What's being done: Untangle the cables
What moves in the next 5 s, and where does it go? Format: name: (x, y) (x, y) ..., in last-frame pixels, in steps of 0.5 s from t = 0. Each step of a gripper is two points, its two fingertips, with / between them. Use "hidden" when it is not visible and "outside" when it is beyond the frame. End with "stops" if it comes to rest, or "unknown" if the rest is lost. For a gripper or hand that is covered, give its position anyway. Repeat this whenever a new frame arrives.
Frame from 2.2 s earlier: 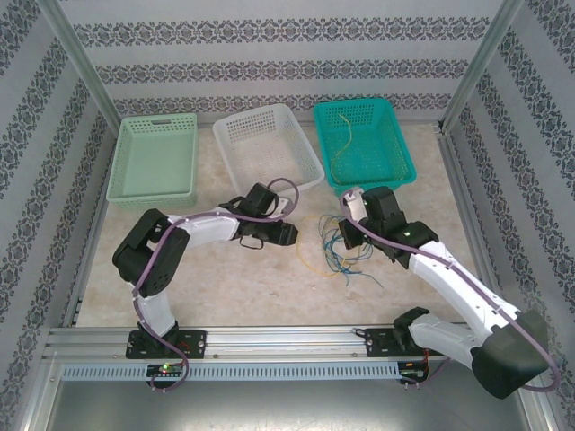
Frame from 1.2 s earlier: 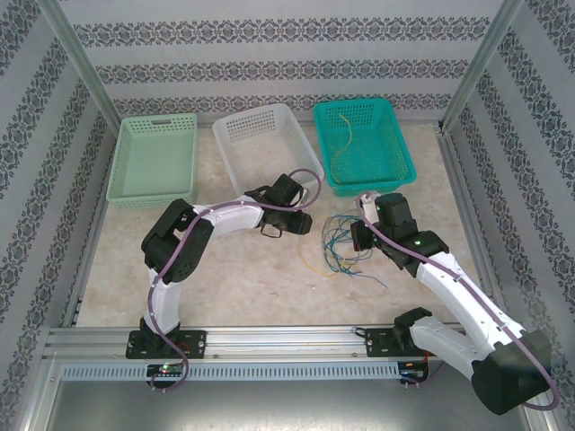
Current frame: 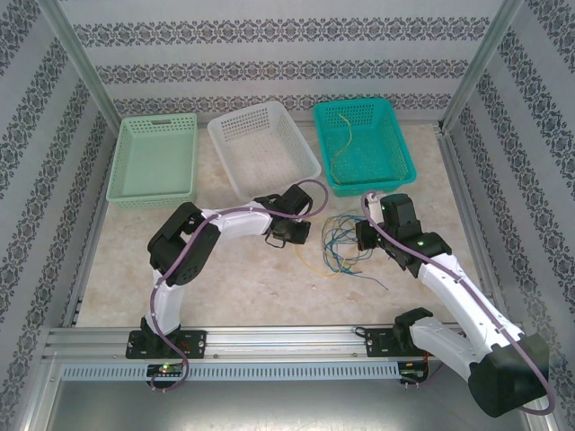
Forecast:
yellow cable: (318, 251) (316, 241) (308, 217) (300, 194) (295, 181) (316, 174) (351, 164) (346, 158) (346, 157) (350, 157) (351, 157)
robot's left gripper: (301, 238)/(302, 238) (293, 214)/(293, 214) (276, 190)/(276, 190) (279, 185)/(279, 185) (275, 165)/(276, 165) (262, 158)/(291, 161) (255, 156)/(289, 161) (244, 165)/(277, 170) (253, 175)/(285, 180) (260, 185)/(289, 190) (263, 191)/(291, 196)
robot's right gripper: (359, 227)/(359, 227) (359, 231)/(369, 230) (333, 222)/(356, 216) (288, 232)/(307, 214) (275, 231)/(279, 226) (297, 203)/(297, 203) (338, 137)/(339, 137) (340, 141)/(347, 142) (341, 155)/(367, 157) (346, 188)/(371, 190) (342, 216)/(359, 220)

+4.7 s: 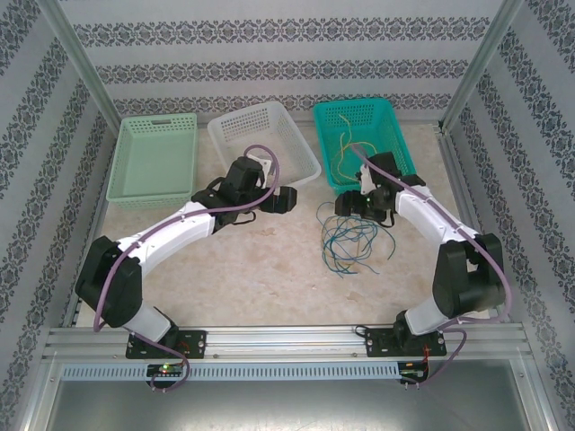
yellow cable: (340, 239) (340, 235) (340, 231) (336, 203) (337, 177) (342, 163) (348, 149) (353, 139) (351, 146) (348, 155) (348, 153)
blue cable: (345, 244) (345, 243) (345, 243) (337, 233) (335, 226) (340, 224) (344, 223) (346, 220) (349, 222) stops
green cable: (344, 235) (343, 234) (341, 233) (337, 229) (338, 225) (343, 224) (349, 223) (352, 220) (354, 222) stops
blue cable: (349, 248) (349, 247) (349, 246) (342, 237) (340, 229) (344, 227) (348, 224) (350, 221) (352, 224) stops
green and blue cable tangle: (354, 242) (354, 241) (353, 240) (346, 233) (343, 227) (347, 225) (350, 223) (353, 220) (355, 223) stops
robot's left gripper: (263, 190)/(292, 195) (262, 192)/(291, 197) (262, 192)/(291, 197) (263, 192)/(292, 198) (282, 197)/(304, 203) (297, 204)/(314, 210) (305, 205)/(320, 211) (310, 190)/(328, 198) (328, 190)/(330, 190) stops
robot's right gripper: (340, 210)/(362, 214) (346, 216)/(355, 219) (354, 213)/(355, 213) (340, 185)/(341, 185) (358, 169)/(359, 169) (365, 154)/(365, 154) (373, 144)/(373, 144) (377, 134)/(377, 134) (371, 142)/(372, 142) (359, 177)/(389, 187) (352, 214)/(379, 222)

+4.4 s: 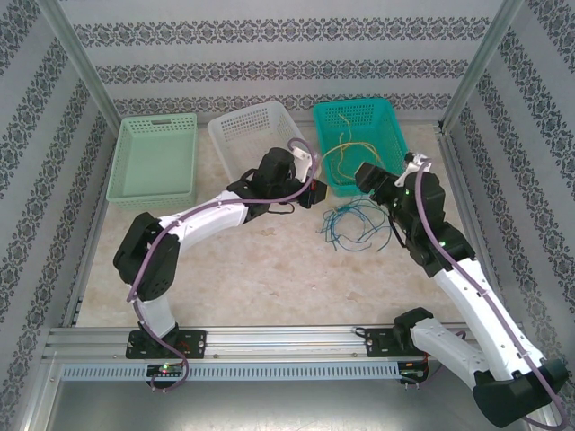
yellow cable: (348, 155) (348, 153) (349, 151) (349, 149) (346, 143) (342, 136) (351, 129) (354, 133) (352, 145) (351, 157) (350, 160)
blue cable: (350, 225) (352, 224) (353, 223) (355, 223) (359, 228) (363, 233) (360, 232) (358, 232) (356, 233) (355, 233) (353, 224)
green cable: (355, 224) (356, 224) (357, 223) (359, 223) (364, 226) (368, 230) (364, 230) (361, 231) stops
blue cable: (354, 227) (355, 226) (357, 225) (358, 225) (362, 230) (367, 235) (364, 237) (363, 239) (362, 242) stops
green and blue cable tangle: (357, 225) (358, 224) (360, 223) (362, 224) (368, 228) (373, 232) (369, 234) stops
robot's left gripper: (328, 190)/(328, 190) (327, 189)/(328, 189) (328, 188)/(328, 188) (328, 187)/(328, 188) (318, 179)/(318, 179) (311, 168)/(311, 168) (340, 131)/(340, 131) (328, 148)/(345, 146) (324, 134)/(345, 134) (297, 176)/(319, 177) (294, 178)/(316, 180)
robot's right gripper: (364, 166)/(387, 176) (355, 214)/(384, 222) (330, 219)/(351, 225) (337, 221)/(341, 223) (354, 235)/(355, 236) (340, 230)/(366, 239) (347, 228)/(372, 237) (349, 233)/(372, 242) (349, 224)/(368, 232) (347, 222)/(348, 223) (353, 173)/(354, 174)

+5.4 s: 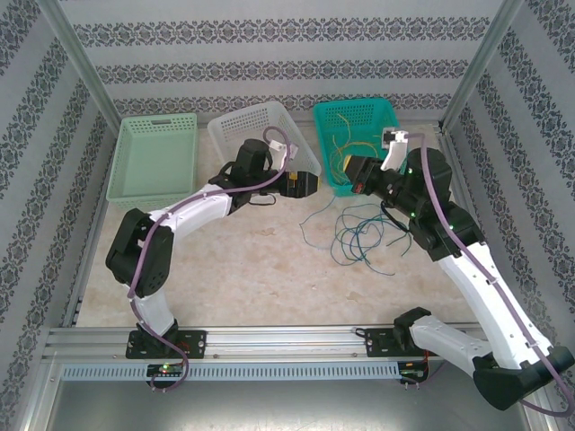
blue cable: (324, 215) (325, 186) (316, 178) (305, 177) (294, 175) (252, 171) (185, 146) (159, 159) (169, 170) (175, 174) (175, 173)
robot's left gripper: (300, 179)/(320, 184) (304, 178)/(317, 184) (274, 159)/(297, 170) (287, 168)/(303, 186) (295, 177)/(295, 177) (250, 147)/(250, 147) (174, 106)/(174, 106) (158, 125)/(158, 125) (164, 139)/(164, 139) (155, 156)/(179, 145) (168, 155)/(196, 149)
robot's right gripper: (346, 160)/(347, 160) (338, 142)/(338, 142) (319, 134)/(319, 134) (297, 132)/(297, 132) (287, 134)/(291, 134) (291, 142)/(316, 145) (311, 162)/(336, 168) (339, 181)/(365, 190) (350, 197)/(378, 207) (352, 222)/(377, 232) (346, 236)/(359, 240)

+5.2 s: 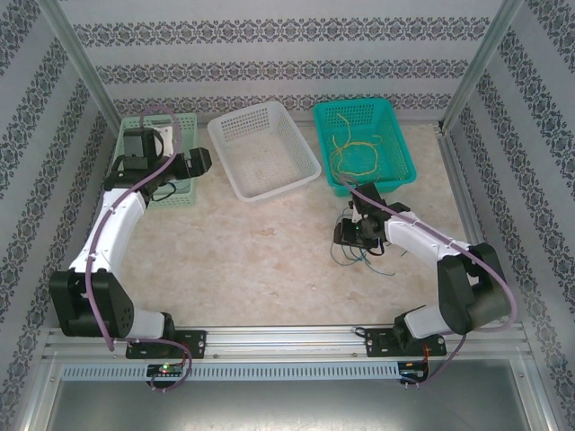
green cable: (358, 233) (358, 233) (343, 224) (327, 212) (318, 201) (321, 199) (322, 199) (321, 199) (321, 200) (319, 202) (312, 191)
blue cable: (358, 244) (358, 244) (351, 240) (345, 236) (341, 233) (341, 233) (332, 236) (323, 240) stops
green and blue cable tangle: (369, 237) (369, 237) (363, 239) (357, 240) stops
robot's left gripper: (178, 162)/(207, 157) (183, 168)/(211, 163) (204, 169)/(231, 168) (255, 175)/(276, 183) (287, 192)/(303, 200) (308, 191)/(319, 198) (322, 192)/(333, 200) (328, 190)/(339, 198) (329, 183)/(341, 189) (333, 185)/(333, 185) (287, 162)/(287, 162)
robot's right gripper: (339, 239)/(352, 241) (339, 246)/(341, 246) (317, 216)/(317, 216) (308, 204)/(308, 204) (307, 188)/(307, 188) (314, 192)/(314, 192) (312, 195)/(312, 195) (311, 194)/(311, 194) (311, 188)/(311, 188) (312, 190)/(312, 190) (319, 227)/(319, 227)

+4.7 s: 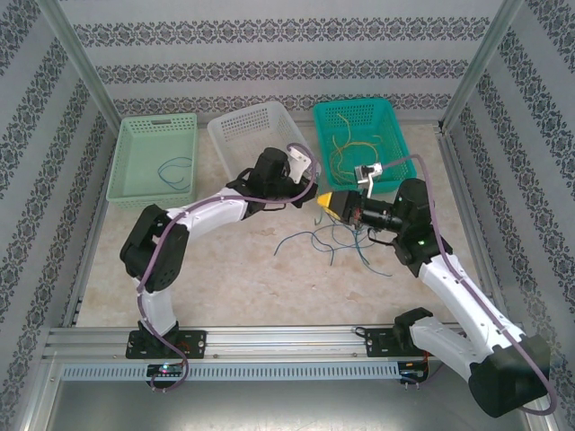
green cable: (319, 203) (308, 183) (296, 163) (283, 147) (280, 145) (276, 149) (267, 161) stops
blue cable: (322, 242) (322, 242) (322, 242) (322, 242) (322, 242) (322, 242) (322, 242) (320, 239) (313, 219) (303, 198) (292, 182)
green and blue cable tangle: (356, 240) (356, 240) (356, 240) (356, 240) (356, 240) (356, 240) (356, 240) (356, 240) (357, 238) (361, 231) (365, 226)
robot's left gripper: (318, 187)/(318, 187) (281, 159)/(281, 159) (266, 138)/(266, 138) (246, 104)/(246, 104) (229, 104)/(249, 123) (220, 96)/(250, 111) (225, 119)/(254, 132) (215, 138)/(247, 147) (224, 161)/(253, 165) (240, 194)/(259, 180) (240, 190)/(249, 168)
robot's right gripper: (318, 201)/(318, 201) (315, 233)/(315, 233) (309, 224)/(328, 229) (329, 217)/(352, 224) (342, 222)/(364, 231) (329, 246)/(345, 249) (330, 258)/(338, 259) (334, 252)/(334, 252) (334, 226)/(334, 226) (327, 195)/(327, 195) (313, 181)/(313, 181)

